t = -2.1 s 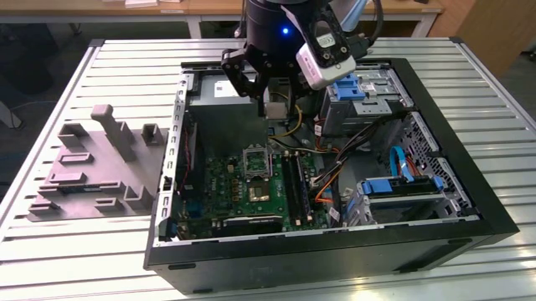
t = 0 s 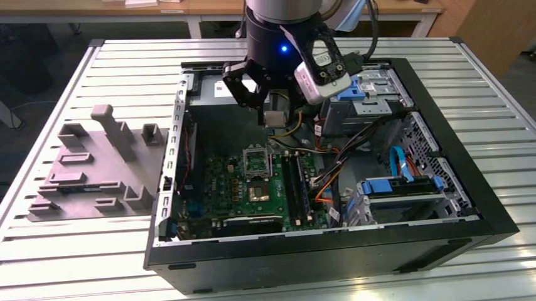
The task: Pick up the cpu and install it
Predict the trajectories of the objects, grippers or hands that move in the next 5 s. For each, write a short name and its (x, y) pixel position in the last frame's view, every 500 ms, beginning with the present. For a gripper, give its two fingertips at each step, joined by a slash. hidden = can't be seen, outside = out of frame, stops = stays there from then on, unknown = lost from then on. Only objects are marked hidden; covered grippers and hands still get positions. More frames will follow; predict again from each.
square silver CPU chip: (275, 119) (275, 120) (275, 122) (275, 124) (275, 125) (275, 125) (275, 126) (272, 130) (270, 134) (267, 139) (264, 143)
gripper: (290, 123)/(265, 124) (290, 125)/(265, 126) (290, 126)/(265, 127) (289, 127)/(265, 128) (289, 129)/(265, 130) (289, 129)/(265, 130) (289, 130)/(265, 131) (289, 135)/(265, 136) (287, 140)/(264, 142) (285, 144)/(261, 146) (278, 146)/(255, 148)

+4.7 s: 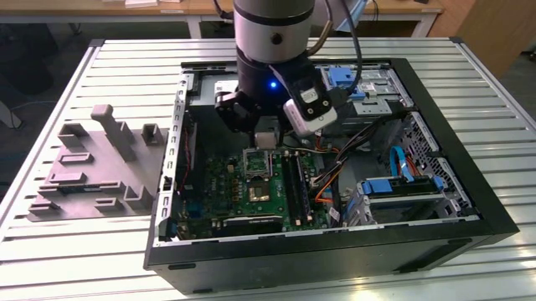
square silver CPU chip: (265, 140) (263, 145) (262, 149) (262, 153) (262, 157) (263, 162) (263, 166) (263, 170) (263, 173) stops
gripper: (282, 145)/(259, 146) (277, 148)/(254, 150) (277, 152)/(254, 154) (277, 156)/(254, 158) (277, 161)/(255, 163) (278, 166)/(256, 168) (278, 169)/(256, 171) (278, 173)/(256, 174) (278, 176)/(257, 178) stops

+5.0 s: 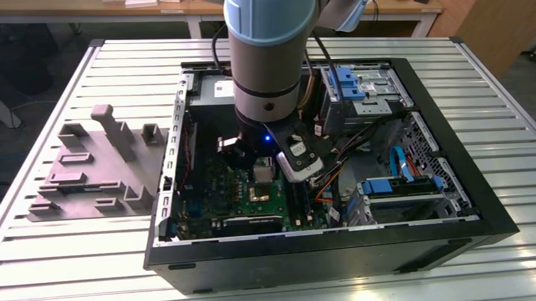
square silver CPU chip: (263, 175) (263, 175) (263, 175) (263, 175) (263, 176) (263, 176) (263, 176) (262, 179) (261, 182) (260, 185) (259, 187)
gripper: (278, 179)/(257, 180) (278, 179)/(257, 181) (278, 179)/(257, 181) (278, 180)/(257, 181) (278, 180)/(257, 182) (278, 180)/(257, 182) (278, 181)/(257, 183) (278, 182)/(257, 183) (278, 185)/(257, 187) (275, 188)/(254, 190) (274, 192)/(254, 193)

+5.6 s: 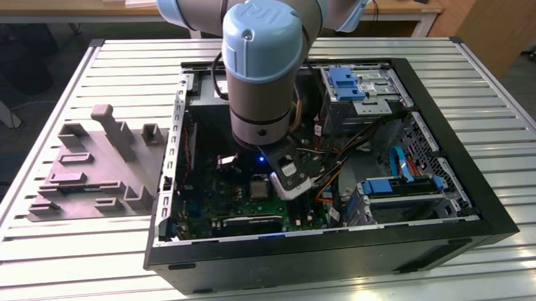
gripper: (274, 193)/(254, 195) (274, 194)/(254, 196) (273, 194)/(254, 196) (273, 194)/(254, 196) (273, 195)/(254, 196) (274, 195)/(254, 196) (277, 194)/(250, 196) (277, 193)/(250, 195) (276, 188)/(250, 190) (272, 184)/(253, 186) (266, 185)/(259, 185)

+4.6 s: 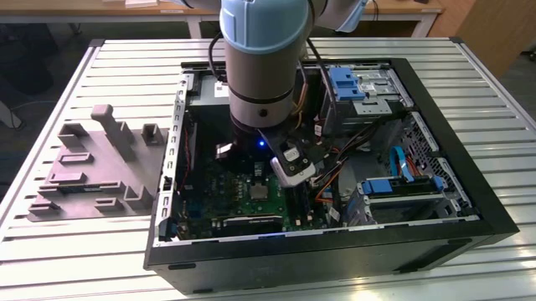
gripper: (270, 184)/(254, 185) (265, 185)/(259, 185) (262, 185)/(262, 185) (262, 185)/(262, 185) (262, 185)/(262, 185) (262, 185)/(262, 185) (262, 179)/(262, 179) (262, 173)/(262, 173) stops

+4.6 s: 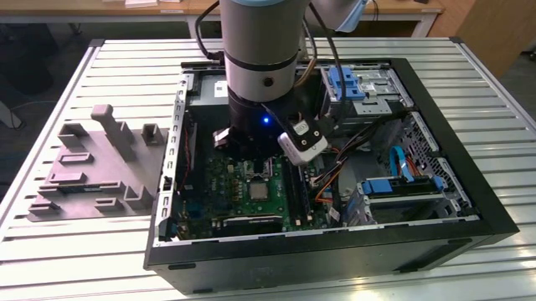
gripper: (262, 172)/(261, 172) (262, 172)/(262, 172) (262, 172)/(262, 172) (262, 172)/(262, 172) (262, 172)/(262, 172) (264, 172)/(263, 172) (269, 170)/(269, 170) (274, 166)/(274, 166) stops

